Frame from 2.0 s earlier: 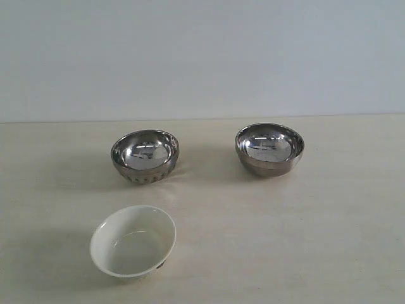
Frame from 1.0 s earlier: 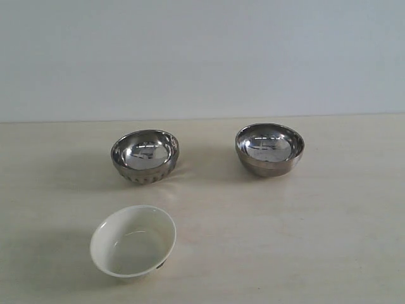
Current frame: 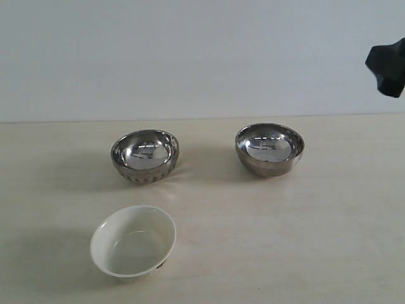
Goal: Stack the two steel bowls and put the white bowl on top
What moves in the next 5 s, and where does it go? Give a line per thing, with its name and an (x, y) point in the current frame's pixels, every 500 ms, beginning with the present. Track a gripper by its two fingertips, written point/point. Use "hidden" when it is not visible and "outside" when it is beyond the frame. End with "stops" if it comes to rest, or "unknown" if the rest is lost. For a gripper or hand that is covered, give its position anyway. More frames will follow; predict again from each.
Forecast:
smooth steel bowl: (270, 149) (270, 149) (270, 149) (265, 151) (266, 144) (258, 155) (235, 179) (227, 186) (224, 190) stops
robot's right gripper: (370, 56)/outside (310, 113)/(368, 123) (271, 143)/(318, 150) (281, 152)/(294, 154) (289, 149)/(292, 150) (290, 134)/(293, 135) (259, 165)/(261, 165) (254, 181)/(256, 181) (251, 184)/(253, 184) (250, 184)/(253, 184) (228, 155)/(256, 155)

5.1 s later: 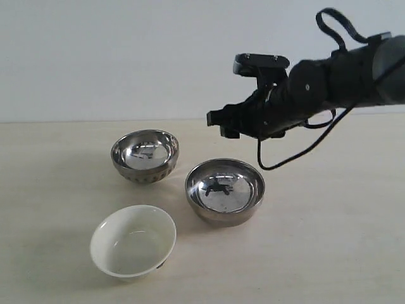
dimpled steel bowl: (145, 156) (145, 158) (144, 159) (149, 152) (159, 133) (190, 158) (225, 172) (226, 180) (228, 185) stops
robot's right gripper: (221, 133)/(250, 133) (165, 141)/(191, 142) (169, 152)/(177, 152) (172, 146)/(172, 146) (185, 105)/(186, 105) (221, 142)/(222, 142) (253, 156)/(253, 156) (255, 166)/(256, 166) (256, 170)/(256, 170) (246, 171)/(263, 167) (250, 140)/(260, 138)

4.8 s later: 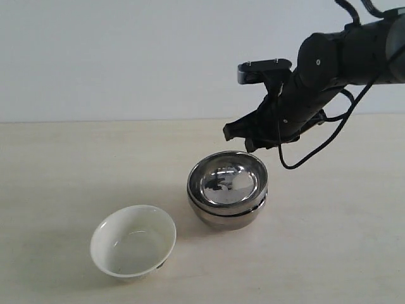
white ceramic bowl: (133, 242) (133, 242) (133, 242) (133, 242) (133, 242) (133, 242) (133, 242) (133, 242) (140, 240) (120, 220) (177, 142)
robot's right gripper: (246, 149)/(263, 146) (260, 160)/(260, 160) (260, 157)/(260, 157) (229, 117)/(260, 104) (137, 164)/(172, 135) (95, 271)/(127, 231) (105, 288)/(130, 247) outside/(137, 266) (122, 282)/(123, 281) (90, 280)/(90, 279) (149, 171)/(149, 170)

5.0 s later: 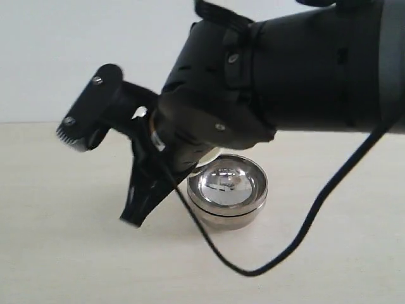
smooth steel bowl: (227, 196) (227, 196) (227, 201) (225, 204) stops
dimpled steel bowl: (227, 188) (227, 188) (227, 194) (225, 197) stops
white ceramic bowl: (177, 142) (233, 179) (229, 187) (226, 193) stops
robot's right gripper: (149, 171)/(149, 170) (209, 195)/(209, 195) (206, 205)/(206, 205) (193, 203)/(211, 180) (197, 173)/(202, 168) (246, 168)/(246, 168) (259, 192)/(259, 192) (253, 190)/(253, 190) (252, 113)/(252, 113) outside outside

